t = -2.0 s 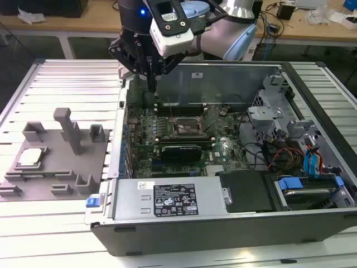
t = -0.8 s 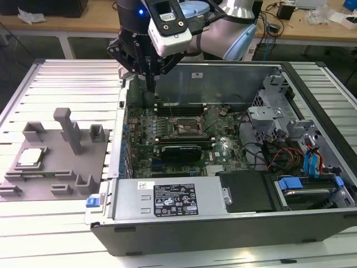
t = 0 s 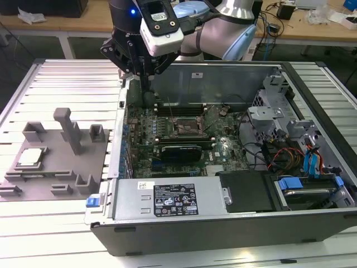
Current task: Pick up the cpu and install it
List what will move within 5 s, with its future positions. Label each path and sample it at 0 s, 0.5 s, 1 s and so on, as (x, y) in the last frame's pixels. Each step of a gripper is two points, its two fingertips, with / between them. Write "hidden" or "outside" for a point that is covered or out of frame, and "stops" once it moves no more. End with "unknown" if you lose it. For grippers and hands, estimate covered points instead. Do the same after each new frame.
gripper: (146, 90)/(146, 90) (143, 90)/(143, 90) (141, 90)/(141, 90) (138, 90)/(138, 90) (135, 90)/(135, 90) (132, 90)/(132, 90) (128, 90)/(128, 90) (125, 90)/(125, 90) (121, 90)/(121, 90) (118, 90)/(118, 90) (115, 90)/(115, 90)

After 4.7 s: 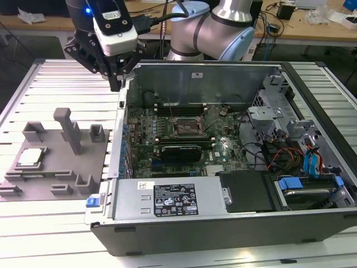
gripper: (117, 90)/(117, 90) (114, 90)/(113, 90) (110, 90)/(110, 90) (105, 90)/(105, 90) (99, 90)/(99, 90) (93, 90)/(93, 90) (87, 90)/(87, 90) (81, 90)/(80, 90) (74, 91)/(74, 91) (70, 91)/(69, 91) (66, 92)/(65, 91)

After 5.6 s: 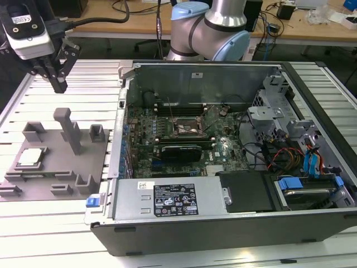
gripper: (63, 92)/(62, 92) (60, 92)/(59, 92) (56, 93)/(56, 93) (51, 94)/(50, 94) (43, 97)/(42, 97) (38, 100)/(38, 100) (38, 101)/(37, 101) (37, 102)/(37, 102) (36, 105)/(36, 105) (36, 109)/(36, 109) (34, 113)/(34, 113)

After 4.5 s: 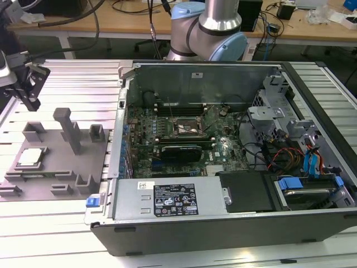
gripper: (36, 109)/(36, 109) (34, 113)/(34, 113) (31, 116)/(30, 116) (30, 118)/(29, 118) (30, 118)/(29, 118) (30, 118)/(29, 118) (30, 118)/(29, 118) (28, 119)/(27, 119) (26, 120)/(26, 120) stops

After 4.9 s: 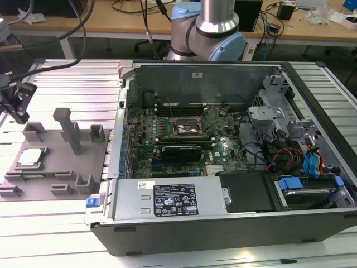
gripper: (25, 122)/(25, 122) (25, 123)/(24, 123) (24, 124)/(24, 124) (24, 125)/(24, 125) (24, 127)/(24, 127) (24, 129)/(24, 129) (24, 131)/(24, 131) (24, 132)/(24, 132) (24, 134)/(24, 134) (24, 136)/(24, 136) (24, 137)/(24, 137)

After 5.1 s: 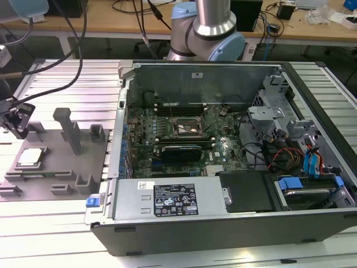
gripper: (24, 137)/(24, 137) (24, 140)/(24, 140) (24, 142)/(24, 142) (23, 146)/(23, 146) (23, 147)/(23, 147) (22, 155)/(22, 155) (25, 157)/(25, 157) (27, 157)/(27, 157) (29, 158)/(29, 158) (40, 157)/(16, 156) (43, 157)/(19, 156)

